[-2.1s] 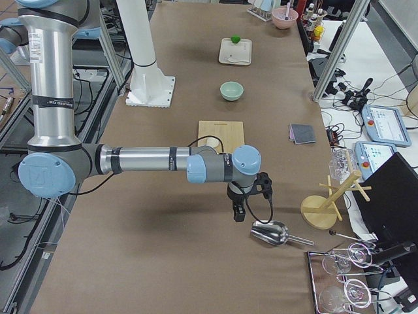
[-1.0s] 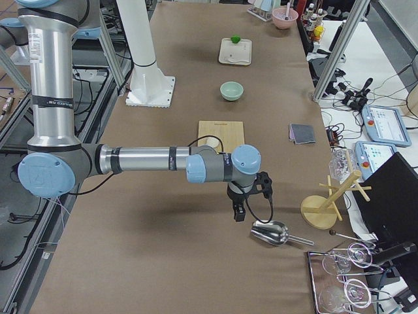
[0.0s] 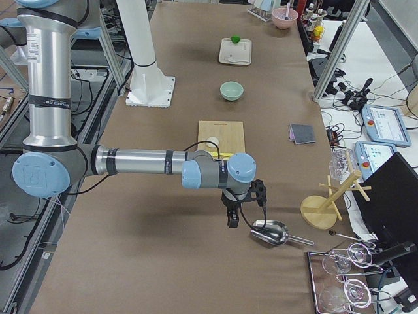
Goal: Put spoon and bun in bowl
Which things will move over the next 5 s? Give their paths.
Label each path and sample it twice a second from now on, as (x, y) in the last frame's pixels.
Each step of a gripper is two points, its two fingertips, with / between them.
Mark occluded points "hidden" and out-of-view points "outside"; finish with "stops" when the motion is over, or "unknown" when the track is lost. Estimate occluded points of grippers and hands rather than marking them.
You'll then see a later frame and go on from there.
left gripper: (233, 228)/(233, 224) (233, 226)/(233, 222) (233, 225)/(233, 221) (234, 222)/(234, 218) (240, 214)/(240, 210) (246, 205)/(246, 201) (250, 197)/(250, 193) (251, 190)/(251, 186) (252, 184)/(252, 180) (253, 178)/(253, 174) (254, 175)/(253, 171)
right gripper: outside outside outside outside outside outside (248, 50)/(247, 47) (246, 58)/(245, 55) (244, 63)/(244, 60) stops

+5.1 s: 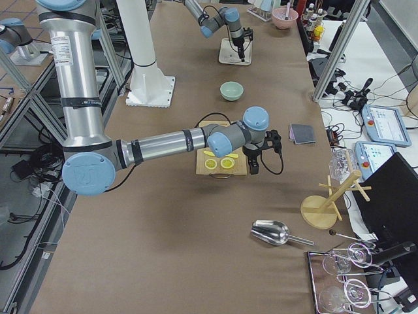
white spoon: (236, 61) (236, 61) (237, 60) (241, 55) (246, 51) (249, 50) (251, 52) (252, 54) (251, 55) (249, 63) (246, 71)
round white bun: hidden hidden hidden hidden hidden (212, 142) (212, 142) (212, 142) (213, 141) (216, 129) (220, 117)
left gripper: (254, 174)/(253, 170) (253, 172)/(253, 168) (251, 167)/(251, 163) (245, 155)/(245, 152) (240, 143)/(239, 140) (232, 138)/(232, 135) (223, 142)/(223, 138) (215, 145)/(215, 141) (213, 144)/(213, 140) (217, 131)/(216, 127) (221, 118)/(220, 115)
right gripper: (242, 62)/(242, 60) (242, 62)/(242, 60) (243, 61)/(243, 59) (247, 56)/(247, 54) (251, 52)/(251, 50) (254, 51)/(254, 49) (256, 54)/(255, 52) (257, 56)/(257, 54) (256, 57)/(256, 55) (253, 64)/(253, 62) (251, 72)/(251, 70)

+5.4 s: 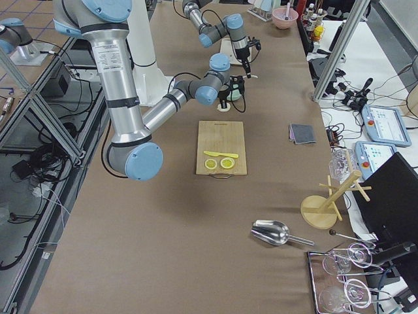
white spoon: (244, 77) (242, 81) (240, 86) (238, 89) (238, 89) (238, 90) hidden hidden hidden hidden (238, 90)
round white bun: (223, 107) (229, 99) (235, 91) (236, 88) (233, 91) (230, 94) stops
left gripper: (224, 109)/(223, 105) (229, 101)/(229, 97) (235, 93)/(235, 89) (236, 88)/(236, 85) (234, 87)/(234, 84) (232, 89)/(232, 86) (235, 100)/(235, 97) (238, 111)/(237, 108) (239, 147)/(238, 143) (239, 185)/(238, 181) (239, 223)/(238, 219)
right gripper: (249, 78)/(249, 76) (249, 73)/(249, 71) (249, 69)/(248, 66) (250, 63)/(250, 61) (253, 57)/(253, 54) (256, 52)/(256, 49) (258, 52)/(257, 49) (259, 52)/(259, 49) outside outside outside

